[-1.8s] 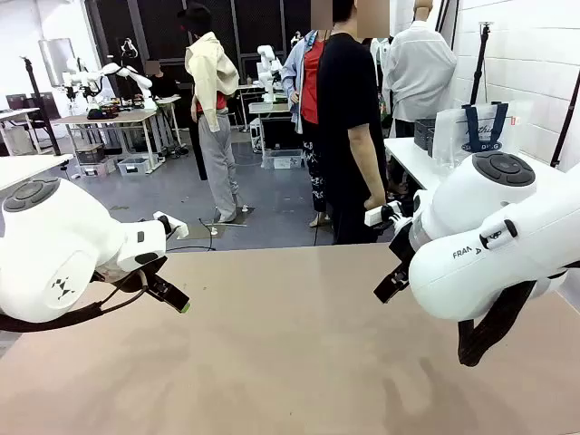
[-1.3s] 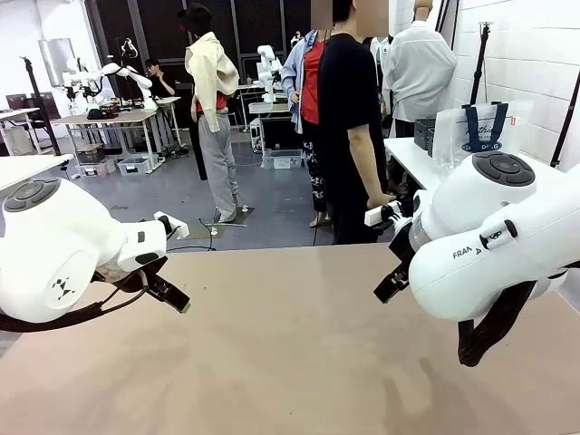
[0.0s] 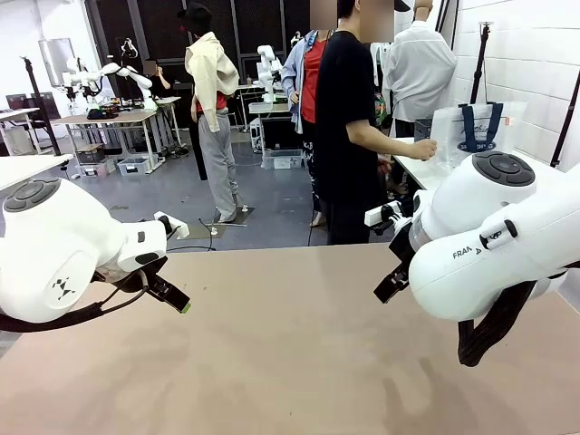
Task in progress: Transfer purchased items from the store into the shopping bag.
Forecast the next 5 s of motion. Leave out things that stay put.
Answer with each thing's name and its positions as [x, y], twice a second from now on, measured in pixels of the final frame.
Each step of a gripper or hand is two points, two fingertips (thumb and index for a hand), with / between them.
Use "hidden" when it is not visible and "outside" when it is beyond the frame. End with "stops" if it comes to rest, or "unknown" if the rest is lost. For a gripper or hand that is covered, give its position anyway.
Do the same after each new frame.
translucent tote bag with navy handles: [475, 142] [449, 135] [423, 127] [391, 137] [347, 178] [305, 217] [278, 250] [266, 265] stops
hand on the left: [434, 142]/[436, 148] [404, 136]/[406, 142] [373, 130]/[376, 137] [344, 135]/[347, 143] [318, 160]/[319, 170] [294, 185]/[293, 197] [270, 202]/[266, 215] [257, 210]/[254, 223] [266, 214]/[260, 226] [277, 208]/[267, 220] [267, 196]/[260, 209]
hand on the right: [389, 161]/[388, 171] [395, 157]/[397, 167] [401, 153]/[405, 163] [397, 168]/[399, 180] [369, 212]/[369, 226] [336, 250]/[343, 266] [314, 279]/[321, 295] [308, 290]/[314, 304] [338, 255]/[343, 268] [385, 205]/[391, 217] [389, 207]/[395, 219]

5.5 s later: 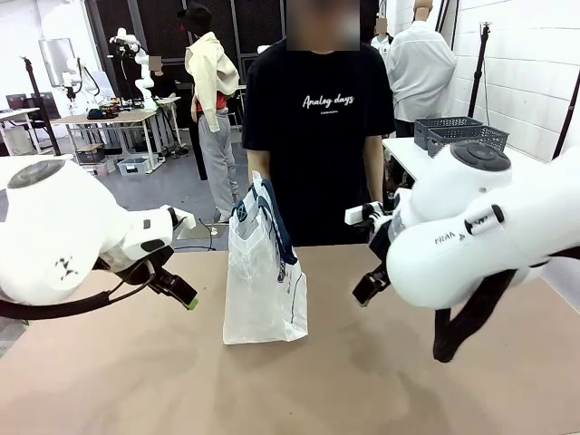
dark gray plastic basket: [467, 144] [467, 144] [467, 144] [467, 144] [466, 144] [466, 144] [454, 140] [453, 148] [453, 153] [447, 164] [430, 183]
brown spiral notebook: hidden hidden [465, 148] [465, 148] [464, 148] [464, 148] [450, 145] [447, 153] [446, 159] [438, 170] [421, 190]
hand on the left: [267, 199]/[260, 212] [287, 222]/[280, 235] [345, 243]/[339, 252] [388, 233]/[383, 241] [395, 232]/[390, 241] [402, 231]/[397, 240] [421, 184]/[405, 190] [425, 155]/[421, 167] [420, 150]/[427, 164] [409, 155]/[416, 173] [385, 162]/[389, 187]
hand on the right: [375, 207]/[380, 219] [358, 188]/[362, 199] outside [423, 138]/[422, 147] [431, 135]/[429, 147] [438, 132]/[436, 148] [420, 127]/[419, 140] [415, 131]/[417, 141] [415, 133]/[418, 143] [415, 137]/[416, 148] [405, 152]/[407, 167]
robot's left gripper: [194, 306]/[164, 290] [187, 251]/[153, 243] [201, 198]/[165, 196] [204, 199]/[168, 198] [225, 184]/[191, 190] [241, 195]/[208, 205] [244, 199]/[212, 210] [247, 207]/[216, 219] [248, 205]/[218, 218] [251, 200]/[220, 212] [250, 211]/[220, 221]
robot's right gripper: [392, 280]/[360, 300] [376, 247]/[338, 260] [351, 178]/[306, 183] [347, 186]/[302, 188] [324, 161]/[281, 153] [304, 176]/[262, 170] [303, 186]/[262, 179] [299, 192]/[259, 185] [296, 197]/[256, 190] [301, 203]/[260, 197] [302, 205]/[262, 200]

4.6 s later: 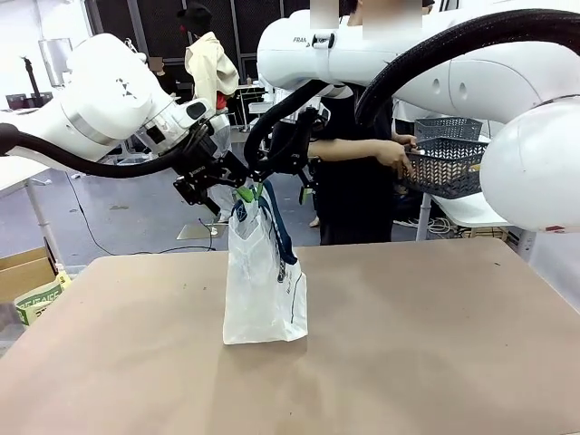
translucent tote bag with navy handles: [265, 267] [265, 267] [264, 266] [261, 264] [264, 256] [269, 256] [275, 256] [278, 256] stops
dark gray plastic basket: [445, 167] [426, 188] [420, 216] [429, 241] [432, 259] [441, 269] [449, 280] [452, 285] stops
brown spiral notebook: [436, 173] [417, 194] [409, 217] [413, 236] [412, 255] [420, 266] [428, 277] [434, 274] [445, 251] [484, 188] [488, 171]
stubby red screwdriver: hidden hidden [435, 224] hidden [449, 260] [456, 270] [462, 280] [465, 284] stops
small yellow bottle: hidden hidden hidden hidden [464, 267] [474, 276] [484, 286] [488, 290] stops
hand on the left: [407, 156]/[413, 176] [380, 163]/[382, 189] [374, 180]/[372, 203] [381, 194]/[378, 219] [381, 211]/[376, 237] [394, 213]/[389, 234] [407, 216]/[403, 231] [421, 244]/[416, 260] [433, 281]/[428, 300] [435, 288]/[429, 303] [451, 288]/[460, 309]
hand on the right: [415, 139]/[416, 150] [402, 155]/[404, 171] [396, 176]/[399, 190] [407, 190]/[413, 206] [408, 199]/[412, 216] [412, 190]/[418, 207] [416, 180]/[425, 198] [425, 209]/[440, 222] [444, 238]/[463, 245] [487, 175]/[502, 172] [492, 161]/[506, 158]
robot's left gripper: [251, 202]/[221, 214] [251, 210]/[221, 221] [246, 216]/[229, 222] [238, 217]/[236, 218] [214, 232]/[214, 232] [206, 231]/[206, 231] [191, 235]/[191, 235] [211, 235]/[210, 235] [217, 232]/[216, 232] [221, 235]/[221, 235] [221, 234]/[221, 234]
robot's right gripper: [301, 204]/[261, 198] [302, 205]/[262, 200] [292, 209]/[272, 207] [283, 211]/[283, 211] [321, 204]/[320, 204] [349, 204]/[349, 204] [365, 209]/[364, 209] [349, 211]/[349, 211] stops

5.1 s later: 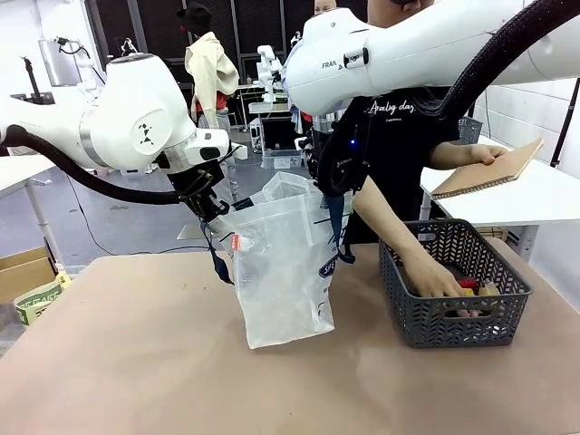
brown spiral notebook: [488, 170] [485, 169] [482, 169] [480, 169] [481, 163] [427, 148] [278, 140] [266, 179] [265, 218] [272, 246] [279, 272]
yellow and black utility knife: [445, 289] [453, 290] [451, 289] [445, 270] [430, 224] hidden hidden hidden hidden [242, 151] [256, 140]
black and red hand tool: hidden [452, 311] [452, 311] [448, 291] [441, 243] [355, 184] [250, 179] hidden [241, 179] [249, 158] [256, 150]
hand on the left: [455, 288]/[468, 310] [455, 292]/[454, 312] [449, 292]/[445, 313] [439, 274]/[436, 296] [430, 232]/[431, 257] [346, 172]/[343, 188] [255, 167]/[247, 185] [246, 170]/[239, 188] [245, 173]/[236, 190] [249, 150]/[240, 171] [258, 139]/[248, 163]
hand on the right: [491, 161]/[506, 159] [488, 160]/[503, 160] [487, 160]/[500, 160] [484, 162]/[493, 166] [487, 158]/[480, 174] [437, 141]/[430, 157] [302, 150]/[299, 163] [284, 182]/[291, 174] [273, 175]/[283, 195] [272, 166]/[283, 186] [314, 170]/[318, 181]

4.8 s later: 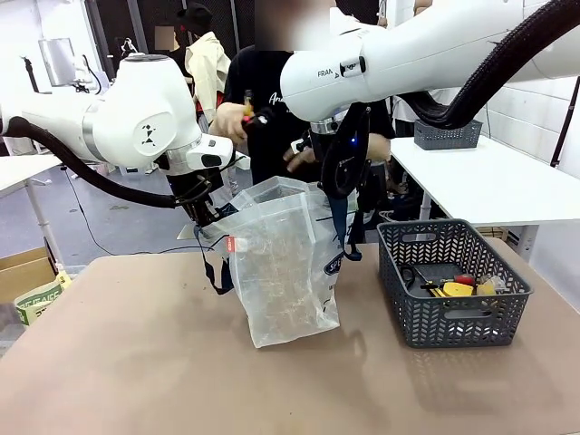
yellow and black utility knife: [248, 111] [266, 184] [283, 304] [285, 314] stops
black and red hand tool: [256, 121] [256, 195] [288, 314] [295, 324] stops
yellow tape measure: [458, 290] [458, 290] [458, 290] [458, 290] [456, 289] [454, 288] [451, 248] [459, 166] hidden [276, 169] [286, 270]
yellow-handled screwdriver: [433, 288] [433, 288] [433, 288] [433, 288] [433, 287] [432, 285] [432, 246] [447, 178] hidden [272, 179] [278, 269]
black-handled scissors: [413, 286] [413, 286] [413, 286] [413, 286] [414, 288] [415, 289] [418, 289] [401, 235] [312, 168] [261, 149] [257, 137]
hand on the left: [251, 112]/[246, 137] [269, 179]/[251, 201] [284, 265]/[275, 285] [324, 132]/[329, 145] [369, 199]/[367, 214] [413, 265]/[405, 283] [424, 281]/[415, 296] [419, 220]/[415, 239] [321, 163]/[326, 176] [263, 137]/[270, 149] [259, 111]/[268, 120]
hand on the right: [285, 157]/[290, 169] [358, 189]/[359, 199] [360, 197]/[358, 213] [405, 179]/[405, 188] [420, 226]/[428, 236] [436, 273]/[451, 284] [436, 246]/[454, 261] [447, 166]/[461, 178] [358, 138]/[355, 149] [276, 154]/[277, 171] [265, 169]/[274, 179]

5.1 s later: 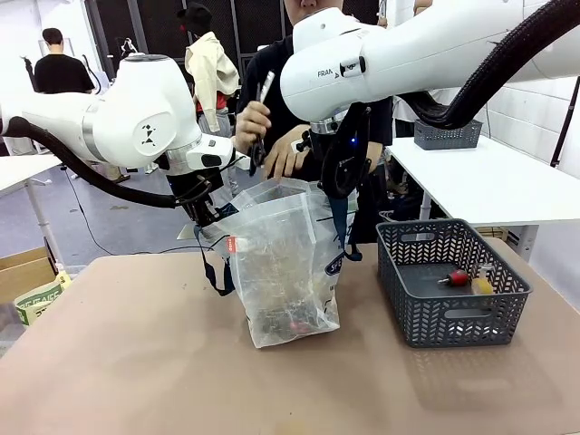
yellow tape measure: [288, 295] [282, 304] [277, 307] stops
yellow-handled screwdriver: [280, 292] [280, 302] stops
black-handled scissors: [258, 134] [267, 188] [270, 247] [275, 290] stops
stubby red screwdriver: [455, 278] [455, 278] [455, 278] [455, 278] hidden hidden hidden hidden [440, 225] hidden [273, 127]
small yellow bottle: [483, 284] [483, 284] [483, 284] [483, 284] [483, 284] [481, 284] hidden hidden hidden hidden [278, 130]
white marker with blue cap: hidden hidden hidden hidden hidden hidden hidden [451, 266] [358, 155] [307, 157] [269, 164]
hand on the left: [260, 106]/[269, 113] [273, 172]/[269, 187] [278, 197]/[266, 217] [324, 140]/[328, 155] [408, 230]/[418, 248] [465, 289]/[472, 309] [467, 298]/[465, 314] [450, 264]/[445, 278] [361, 162]/[365, 175] [306, 163]/[306, 179] [266, 171]/[259, 187]
hand on the right: [266, 172]/[276, 179] [300, 171]/[307, 181] [312, 169]/[317, 179] [391, 186]/[401, 200] [439, 241]/[454, 254] [465, 275]/[482, 284] [453, 272]/[466, 281] [447, 256]/[464, 264] [418, 213]/[435, 222] [358, 162]/[360, 170] [289, 124]/[285, 137]

